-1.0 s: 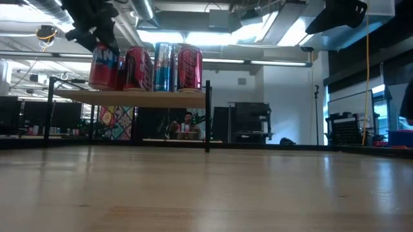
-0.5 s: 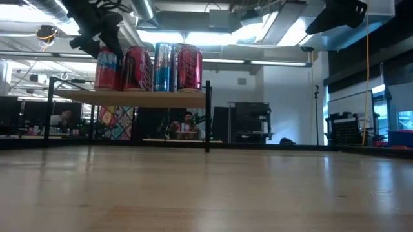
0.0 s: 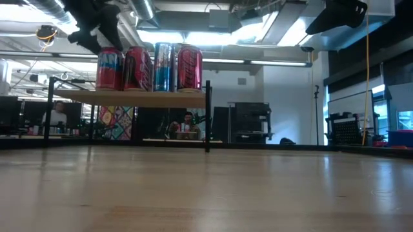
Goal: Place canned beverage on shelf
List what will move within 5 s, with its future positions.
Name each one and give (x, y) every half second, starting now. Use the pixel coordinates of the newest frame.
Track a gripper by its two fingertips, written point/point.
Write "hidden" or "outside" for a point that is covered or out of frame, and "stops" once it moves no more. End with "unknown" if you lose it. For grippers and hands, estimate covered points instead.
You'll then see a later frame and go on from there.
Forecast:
robot's left gripper: (108, 60)/(122, 52) outside outside outside outside (132, 20)/(131, 19) (109, 50)/(108, 48) (104, 43)/(103, 42) stops
robot's right gripper: outside/(306, 31) outside/(292, 12) outside outside outside (326, 14)/(322, 20) (340, 49)/(335, 54) (344, 45)/(338, 50) stops

